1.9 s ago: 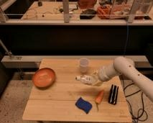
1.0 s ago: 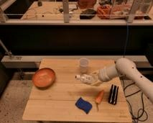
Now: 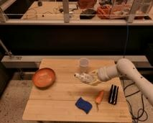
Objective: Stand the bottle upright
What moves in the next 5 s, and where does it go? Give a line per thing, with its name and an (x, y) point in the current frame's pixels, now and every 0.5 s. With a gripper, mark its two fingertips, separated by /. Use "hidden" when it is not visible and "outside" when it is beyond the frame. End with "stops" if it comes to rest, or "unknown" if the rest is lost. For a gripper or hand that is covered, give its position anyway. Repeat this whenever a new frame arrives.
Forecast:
clear plastic bottle: (85, 78) (84, 78) (84, 78) (83, 78) (83, 77) (82, 77) (81, 76) (81, 76) (80, 76) stops
robot's right gripper: (89, 79)/(88, 77) (88, 79)/(88, 77) (87, 79)/(87, 77) (86, 79)/(86, 77) (85, 79)/(85, 77) (84, 78)/(84, 77) (84, 78)/(84, 77) (83, 78)/(83, 76) (83, 78)/(83, 76) (82, 77)/(82, 75) (82, 76)/(82, 75)

